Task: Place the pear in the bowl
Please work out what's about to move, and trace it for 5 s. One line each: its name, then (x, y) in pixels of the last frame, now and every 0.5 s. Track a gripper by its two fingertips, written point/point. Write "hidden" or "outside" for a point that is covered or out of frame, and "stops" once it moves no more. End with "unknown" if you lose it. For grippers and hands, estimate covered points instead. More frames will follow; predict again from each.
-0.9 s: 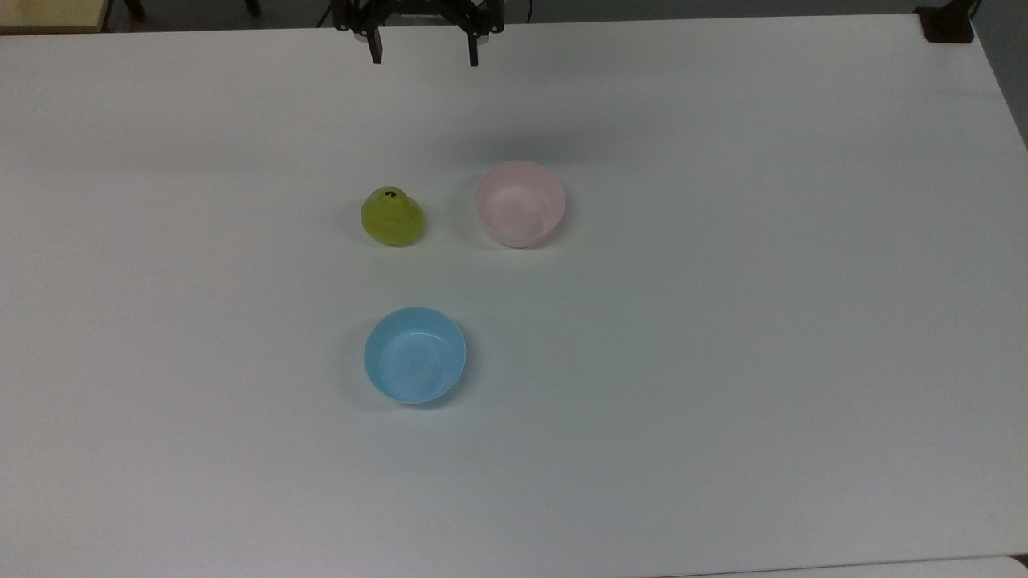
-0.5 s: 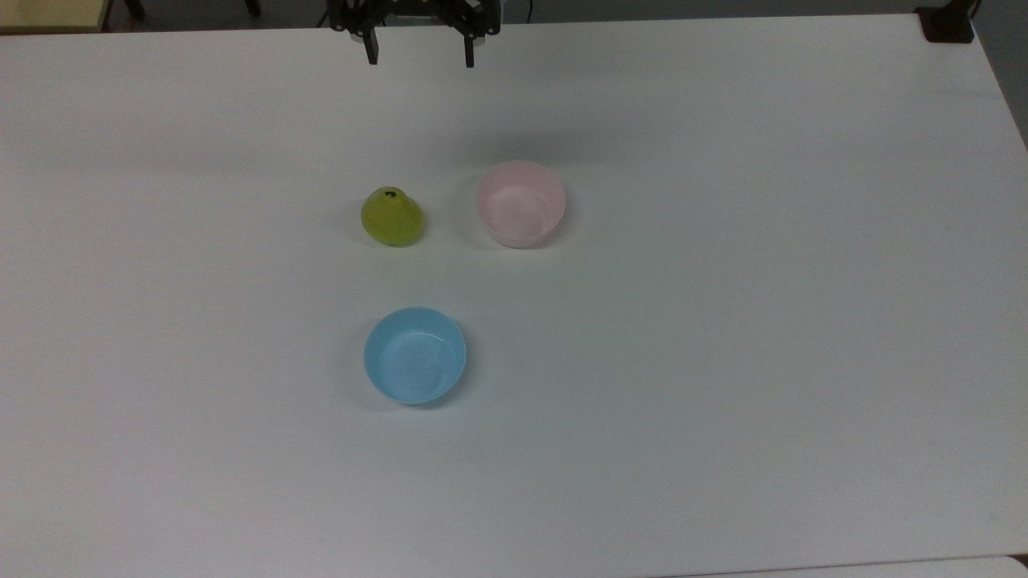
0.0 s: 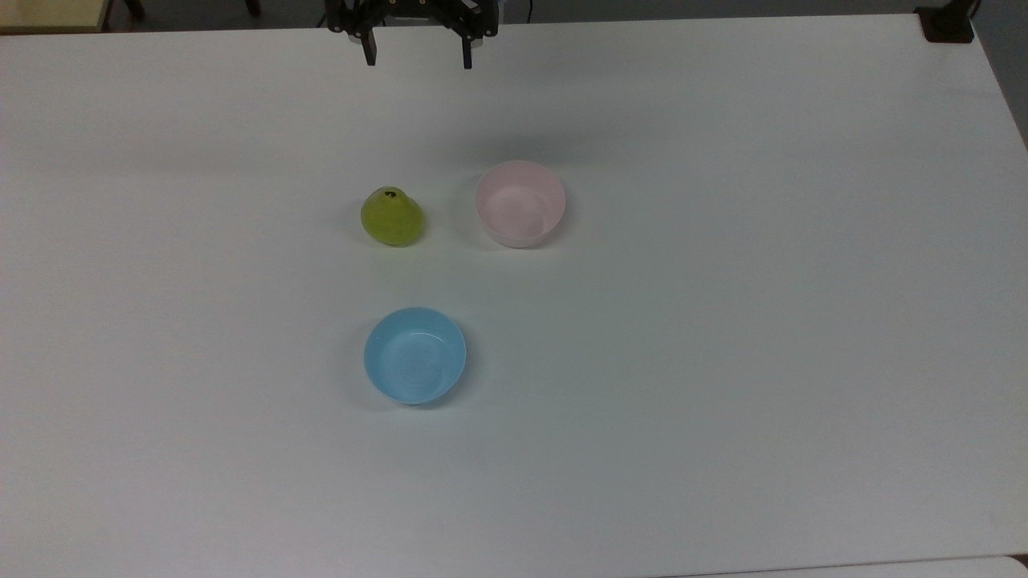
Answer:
green pear: (392, 217) (392, 217) (392, 217) (392, 217) (392, 217) (392, 215) (393, 191) (488, 187) (517, 197) (511, 203) (508, 207)
gripper: (379, 66)/(465, 67) (360, 85)/(441, 89) (365, 131)/(441, 137) (366, 184)/(437, 189) (372, 217)/(436, 221) (373, 222)/(426, 225) (370, 196)/(427, 200) (468, 190)/(523, 196) (498, 200)/(551, 205) (493, 200)/(560, 206) (481, 185)/(552, 194)

